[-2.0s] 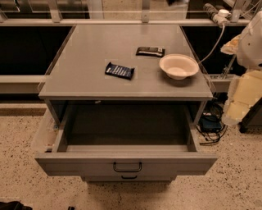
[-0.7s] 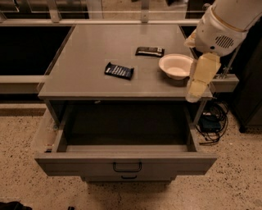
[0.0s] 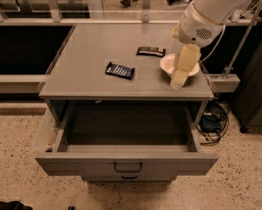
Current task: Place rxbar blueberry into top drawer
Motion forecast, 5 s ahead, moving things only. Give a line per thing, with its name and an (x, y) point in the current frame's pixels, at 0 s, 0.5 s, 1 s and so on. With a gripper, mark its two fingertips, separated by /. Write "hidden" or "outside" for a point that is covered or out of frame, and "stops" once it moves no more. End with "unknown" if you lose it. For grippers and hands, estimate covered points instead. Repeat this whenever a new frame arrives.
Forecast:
robot gripper: (175, 87)/(171, 34) (152, 76)/(146, 29) (134, 73)/(129, 31) (135, 75)/(132, 34) (134, 78)/(137, 39) (128, 80)/(133, 44) (122, 82)/(129, 50) (121, 84)/(127, 55) (120, 87)/(126, 60) (119, 88)/(124, 64) (118, 84)/(122, 67)

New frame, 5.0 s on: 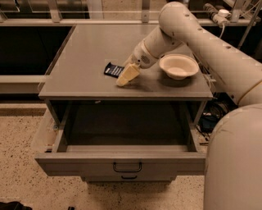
blue snack bar: (118, 72) (118, 72) (117, 73) (116, 74) (116, 74) (128, 78) (149, 80) (159, 97) (164, 110) (164, 120) (162, 125)
robot gripper: (118, 84)/(122, 67) (118, 84)/(122, 67) (118, 83)/(121, 68) (119, 81)/(121, 69) (119, 80)/(121, 69) (130, 84)/(133, 72) (152, 87)/(156, 74) (162, 105)/(165, 93) (164, 120)/(167, 110) (164, 128)/(168, 119) (161, 133)/(166, 124)

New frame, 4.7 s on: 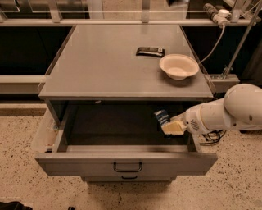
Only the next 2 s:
blue snack bar: (164, 123) (161, 127) (158, 131) (157, 133) (154, 140)
robot gripper: (163, 131)/(168, 121) (160, 134)/(165, 125) (157, 137)/(162, 129) (156, 138)/(161, 129) (154, 139)/(160, 130)

